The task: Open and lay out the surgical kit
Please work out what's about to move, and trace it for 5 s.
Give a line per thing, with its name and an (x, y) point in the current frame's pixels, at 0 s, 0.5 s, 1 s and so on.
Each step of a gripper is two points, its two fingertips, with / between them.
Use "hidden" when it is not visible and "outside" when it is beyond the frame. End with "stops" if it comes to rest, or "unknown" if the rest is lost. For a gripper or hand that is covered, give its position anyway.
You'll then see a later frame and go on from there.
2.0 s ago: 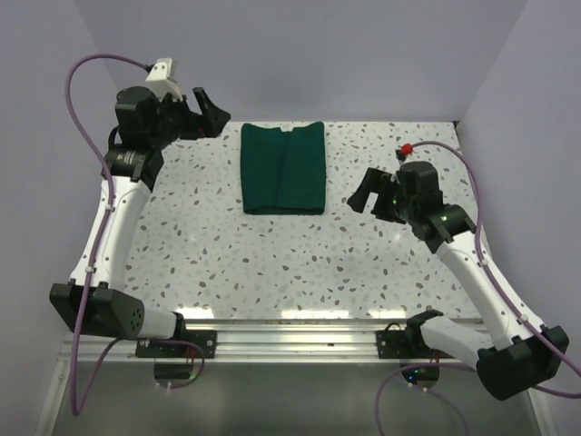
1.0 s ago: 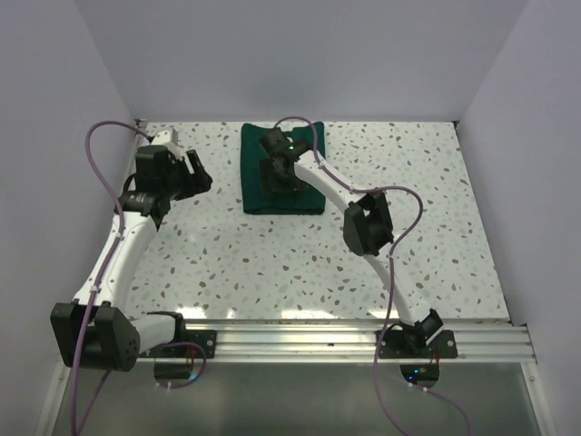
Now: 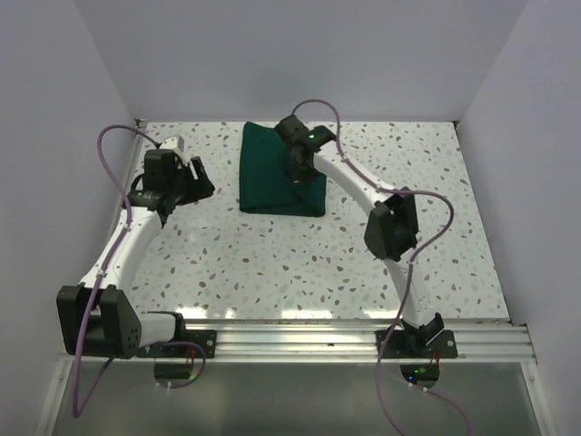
green surgical cloth: (282, 170) (302, 174) (309, 175) (309, 175) (301, 175) (290, 175) (283, 174) stops
robot's left gripper: (191, 194)/(213, 187) (235, 187)/(255, 185) (297, 179)/(314, 182) (279, 191)/(291, 193) (287, 190)/(287, 190) (166, 169)/(183, 163) (169, 222)/(194, 213) (171, 218)/(195, 209) (174, 219)/(197, 211) (176, 212)/(199, 204) (177, 203)/(200, 195)
robot's right gripper: (307, 183)/(307, 183) (366, 208)/(396, 208) (378, 183)/(408, 187) (375, 173)/(405, 178) (372, 171)/(403, 176) (356, 160)/(385, 165) (354, 164)/(382, 169) (369, 169)/(388, 174) (373, 171)/(373, 171) (376, 178)/(376, 178) (371, 172)/(379, 174)

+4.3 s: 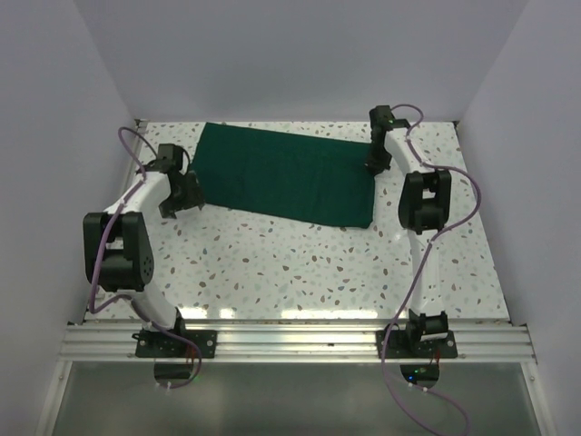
green surgical cloth: (284, 175) (284, 176) (284, 177) (283, 177) (283, 177) (283, 177) (283, 177) (283, 177) (283, 177) (283, 178) (275, 205)
robot's left gripper: (176, 217)/(199, 209) (176, 204)/(200, 196) (178, 206)/(201, 197) (175, 207)/(199, 199) (175, 201)/(198, 192) (176, 202)/(199, 193) (174, 202)/(198, 194) (174, 203)/(197, 195) (169, 193)/(195, 184) (155, 182)/(183, 170) (144, 195)/(173, 180)
robot's right gripper: (374, 174)/(374, 174) (374, 169)/(377, 170) (370, 176)/(388, 179) (382, 177)/(394, 180) (382, 182)/(394, 185) (374, 161)/(387, 165) (375, 172)/(381, 174) (379, 175)/(379, 175) (375, 173)/(375, 173) (333, 193)/(333, 193) (355, 293)/(356, 293)

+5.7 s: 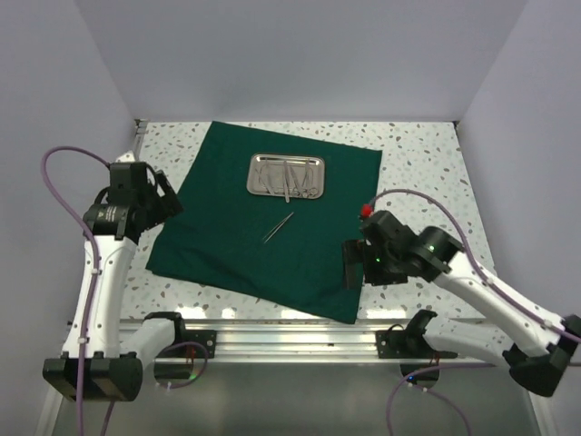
thin steel tweezers: (279, 227) (279, 227) (279, 227) (280, 226) (283, 224) (290, 221) (290, 221) (290, 221) (291, 222) (289, 201) (283, 162)
robot's left gripper: (149, 222)/(178, 207) (171, 205)/(197, 197) (169, 185)/(191, 177) (171, 188)/(193, 179) (169, 188)/(191, 179) (220, 155)/(245, 153) (282, 189)/(303, 195) (286, 208)/(298, 213) (298, 216)/(304, 219) (294, 214)/(294, 214) (280, 162)/(280, 162)
robot's right gripper: (345, 286)/(377, 283) (340, 203)/(370, 210) (365, 170)/(391, 178) (366, 176)/(377, 180) (368, 169)/(368, 169) (368, 152)/(390, 166) (376, 164)/(401, 179) (380, 188)/(406, 202) (381, 189)/(407, 202) (381, 190)/(408, 202) (373, 191)/(400, 202)

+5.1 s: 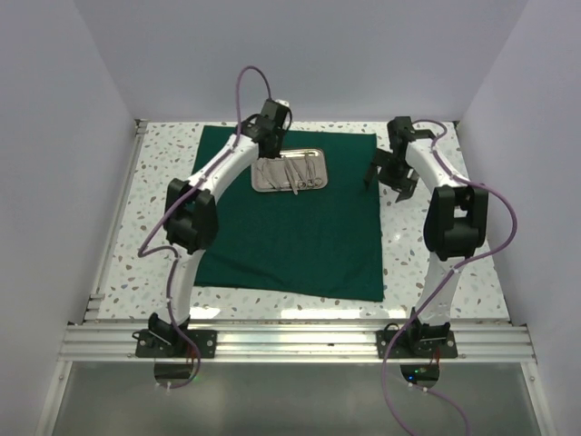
robot's left gripper: (270, 154)/(270, 154) (256, 170)/(275, 172) (228, 168)/(255, 168) (210, 188)/(239, 188) (201, 195)/(230, 194) (200, 196)/(229, 195) (201, 197)/(229, 195) (201, 197)/(229, 195) (202, 199)/(229, 197) (201, 204)/(228, 201) (200, 205)/(227, 203)
robot's right gripper: (369, 190)/(396, 201) (337, 158)/(365, 167) (311, 155)/(334, 162) (287, 149)/(308, 154) (299, 155)/(315, 158) (307, 163)/(313, 164) (310, 161)/(313, 161) (307, 151)/(315, 152) (308, 157)/(315, 157) (310, 163)/(314, 163) (309, 162)/(313, 162)

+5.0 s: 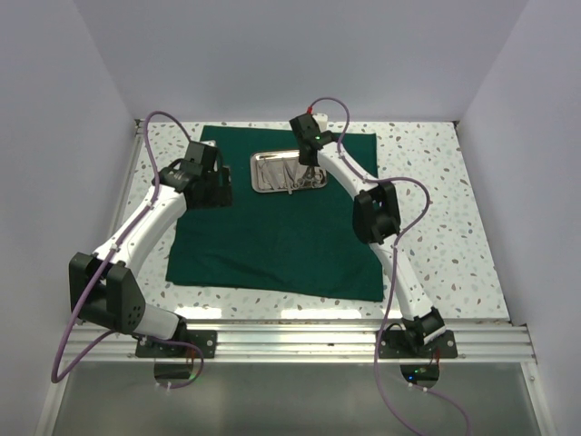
ring-handled steel forceps: (310, 173) (310, 173) (311, 172) (324, 174) (338, 217) (341, 257) (338, 258) stops
steel surgical scissors: (311, 171) (311, 171) (312, 170) (315, 168) (314, 167) (311, 167) (306, 166) (300, 165) stops
robot's left gripper: (200, 205)/(227, 203) (201, 210)/(227, 208) (204, 208)/(230, 205) (213, 193)/(239, 191) (218, 186)/(243, 185) (216, 174)/(242, 172) (204, 186)/(232, 185) (211, 195)/(236, 194) (214, 191)/(239, 190) (212, 196)/(237, 195) (201, 209)/(228, 208)
robot's right gripper: (309, 162)/(313, 162) (312, 163)/(315, 163) (314, 162)/(315, 162) (322, 143)/(324, 144) (342, 220)/(343, 220) (331, 239)/(349, 241) (302, 155)/(317, 156) (316, 167)/(326, 168) (312, 156)/(322, 158) (289, 148)/(302, 150) (289, 160)/(300, 160)

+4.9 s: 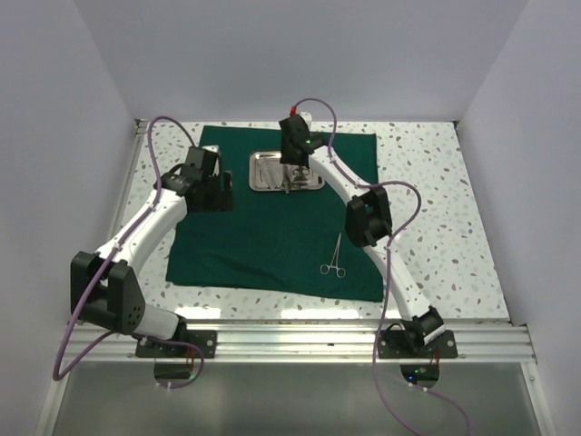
steel surgical scissors: (300, 163) (309, 163) (311, 163) (312, 164) (312, 164) (323, 183) (334, 203) (338, 249) (340, 264) stops
robot's left gripper: (202, 208)/(229, 207) (200, 211)/(227, 209) (199, 210)/(225, 208) (202, 203)/(228, 201) (203, 201)/(228, 200) (202, 198)/(230, 197) (232, 176)/(256, 176) (257, 165)/(279, 165) (278, 178)/(299, 181) (232, 151)/(257, 149) (181, 153)/(209, 148)
robot's right gripper: (287, 159)/(299, 160) (300, 160)/(311, 160) (301, 151)/(312, 151) (312, 156)/(320, 157) (313, 159)/(315, 159) (316, 154)/(318, 154) (332, 196)/(335, 196) (343, 253)/(346, 254) (334, 238)/(350, 239) (281, 248)/(281, 248) (233, 265)/(233, 265)

